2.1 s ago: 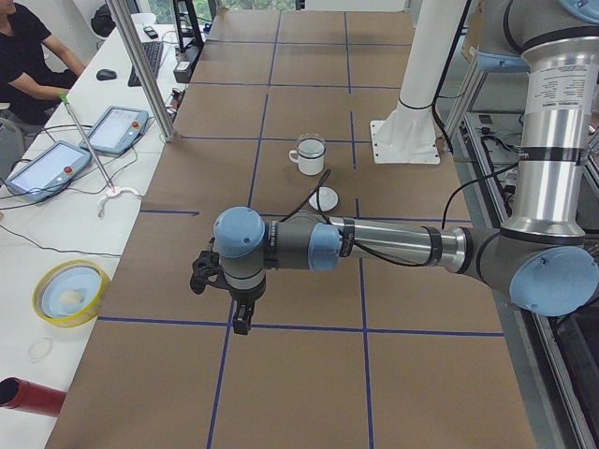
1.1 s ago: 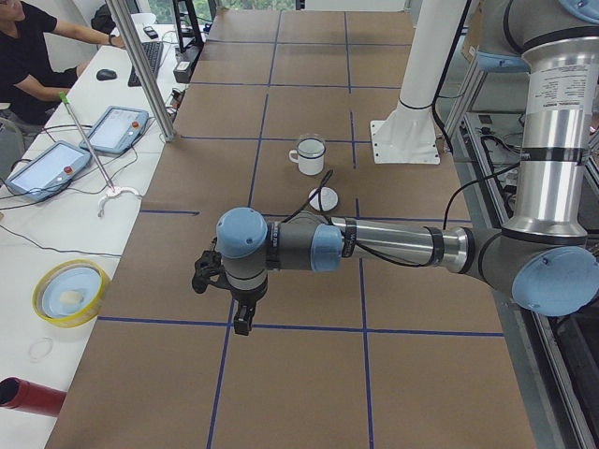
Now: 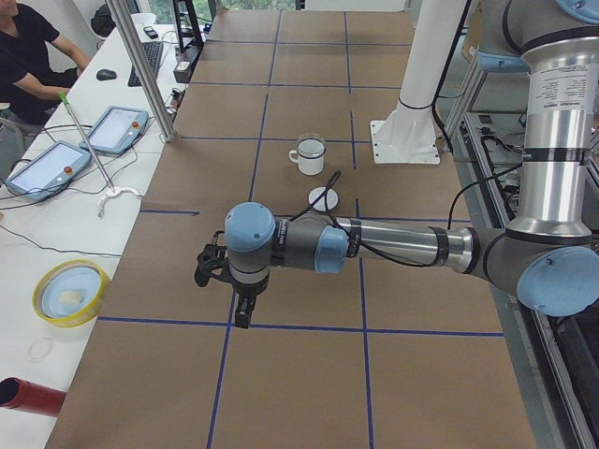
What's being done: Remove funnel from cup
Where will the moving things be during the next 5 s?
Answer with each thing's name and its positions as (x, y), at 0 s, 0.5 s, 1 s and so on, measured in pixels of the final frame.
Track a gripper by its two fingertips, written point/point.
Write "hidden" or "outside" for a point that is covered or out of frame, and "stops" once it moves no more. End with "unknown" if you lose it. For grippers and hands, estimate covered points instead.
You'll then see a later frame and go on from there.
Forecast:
clear glass funnel: (311, 147) (311, 147) (311, 147) (311, 147) (311, 147) (311, 147) (311, 147) (303, 135) (295, 122) (285, 109) (258, 123)
robot's left gripper: (246, 320)/(255, 286) (255, 262)/(254, 234) (271, 210)/(264, 187) (287, 159)/(275, 143) (299, 138)/(284, 126) (306, 142)/(292, 133) (308, 144)/(297, 137) (303, 138)/(302, 137) (298, 117)/(297, 117) (275, 101)/(275, 101) (240, 110)/(239, 109)

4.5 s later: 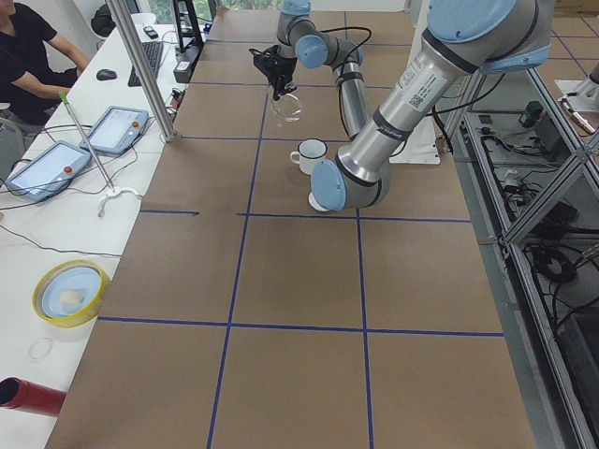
clear glass funnel: (286, 109) (259, 123) (232, 137) (232, 151) (232, 165) (233, 173) stops
robot's left gripper: (277, 102)/(276, 101) (241, 110)/(241, 109) (223, 125)/(222, 124) (219, 147)/(218, 146) (222, 156)/(222, 155) (225, 160)/(225, 160) (230, 164)/(229, 162) (241, 170)/(230, 153) (266, 181)/(251, 162) (288, 190)/(273, 174) (313, 196)/(299, 181)

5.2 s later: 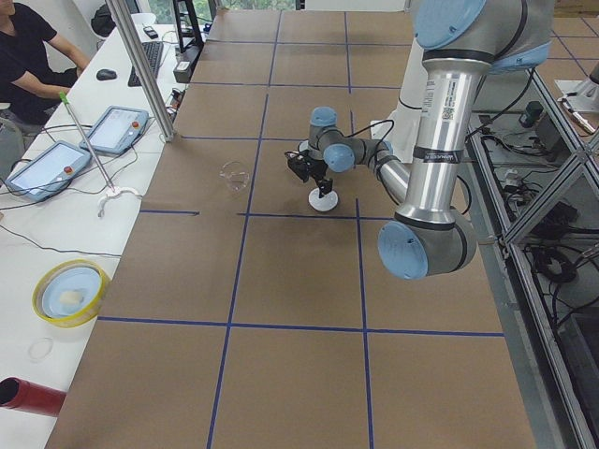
white round lid: (323, 198) (323, 198) (322, 193) (319, 185) (317, 177) (315, 163) (313, 150) stops
robot's left gripper: (321, 198)/(306, 183) (327, 199)/(313, 184) (329, 199)/(317, 187) (326, 194)/(320, 189) (323, 174)/(317, 168) (323, 149)/(317, 144) (318, 143)/(313, 138) stops

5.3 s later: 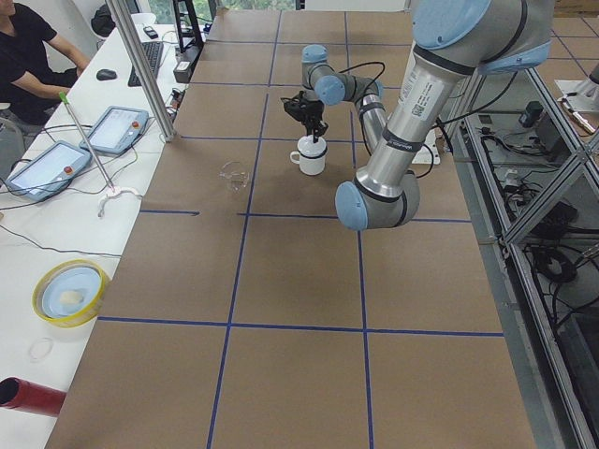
robot's left gripper: (315, 143)/(310, 138) (316, 144)/(308, 137) (318, 144)/(304, 131) (289, 161)/(283, 144) (258, 211)/(261, 189) (224, 293)/(235, 264) (225, 334)/(238, 300) (235, 339)/(248, 304) (234, 333)/(246, 299) (232, 327)/(242, 292) (246, 334)/(254, 299)

